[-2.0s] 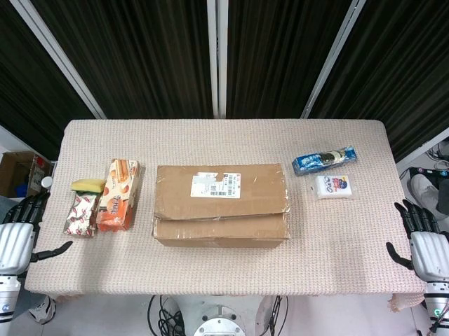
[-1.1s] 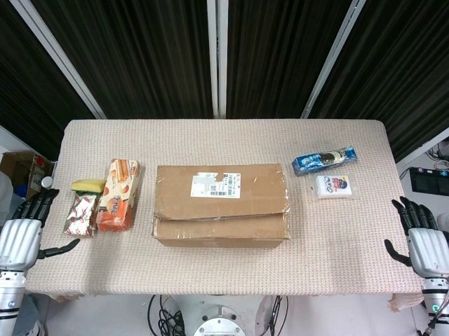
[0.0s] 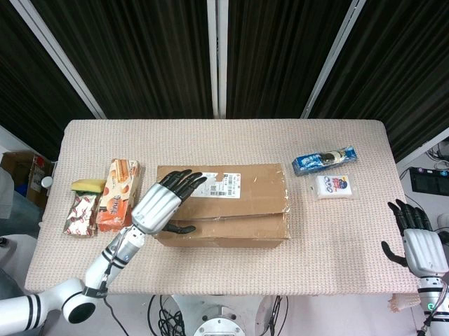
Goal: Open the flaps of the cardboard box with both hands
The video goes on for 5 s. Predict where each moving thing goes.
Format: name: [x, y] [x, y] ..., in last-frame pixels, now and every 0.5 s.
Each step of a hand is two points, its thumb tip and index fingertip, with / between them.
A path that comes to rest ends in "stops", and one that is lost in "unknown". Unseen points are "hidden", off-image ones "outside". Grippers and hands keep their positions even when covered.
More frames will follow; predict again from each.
brown cardboard box: [221, 205] [221, 205] [221, 204] [221, 198] [221, 194] [220, 204] stops
left robot hand: [194, 228]/[206, 178] [208, 219]/[219, 171] [199, 202]/[222, 163] [202, 166]/[217, 131] [201, 140]/[208, 108] [184, 140]/[186, 102] [127, 167]/[119, 119] [53, 222]/[31, 171] [42, 243]/[15, 192] [46, 246]/[20, 195] [45, 246]/[20, 196]
right robot hand: [383, 242]/[389, 203] [386, 241]/[392, 202] [384, 240]/[390, 201] [386, 241]/[392, 202] [385, 240]/[391, 202] [378, 232]/[382, 193] [358, 210]/[355, 171] [299, 182]/[282, 151] [226, 171]/[201, 158] [217, 176]/[195, 167] [215, 178]/[194, 169]

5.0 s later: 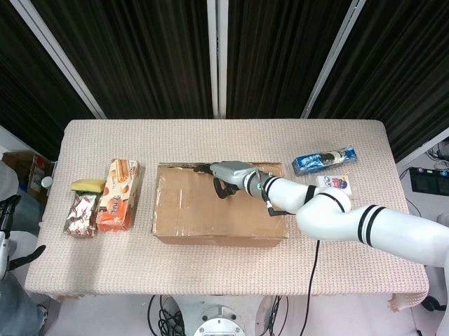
brown cardboard box: [220, 204] [220, 204] [220, 205] [220, 211] [221, 230] [221, 220] [221, 220] [221, 220] [231, 219] [233, 218] [237, 217]
left robot hand: [45, 246]/[20, 196] [44, 246]/[19, 196] [47, 244]/[22, 193] [52, 240]/[29, 190] [50, 239]/[25, 188] [50, 240]/[24, 189] [48, 242]/[23, 190] [48, 241]/[23, 190] [48, 242]/[24, 190] [50, 241]/[27, 190] [54, 239]/[33, 189]
right robot hand: [215, 178]/[194, 169] [215, 178]/[193, 169] [218, 178]/[191, 168] [227, 199]/[192, 185] [230, 244]/[195, 219] [235, 205]/[201, 197] [232, 213]/[215, 209] [226, 216]/[211, 212] [239, 213]/[228, 209] [259, 204]/[246, 197] [297, 197]/[282, 184]

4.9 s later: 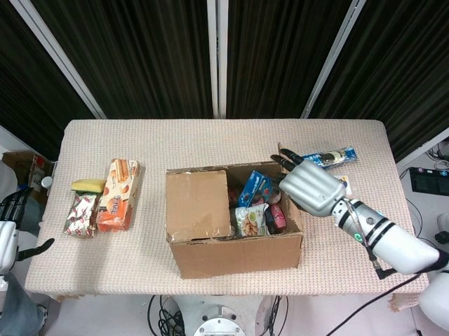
brown cardboard box: [235, 218] [243, 214] [245, 216] [241, 218] [241, 218] [241, 218] [241, 218] [241, 218] [235, 218] [226, 218] [218, 218]
left robot hand: [53, 239]/[32, 189] [58, 239]/[37, 188] [56, 241]/[36, 189] [69, 233]/[56, 180] [145, 219]/[142, 169] [221, 226]/[224, 179] [249, 252]/[257, 213] [243, 245]/[244, 212] [233, 241]/[230, 207] [214, 237]/[209, 202] [174, 229]/[166, 195]
right robot hand: [289, 197]/[274, 182] [329, 197]/[312, 192] [371, 192]/[352, 190] [393, 224]/[397, 176] [409, 246]/[426, 191] [418, 249]/[439, 194] [421, 250]/[443, 194] [419, 249]/[441, 193] [416, 248]/[439, 192] [411, 247]/[435, 191] [402, 245]/[421, 189]

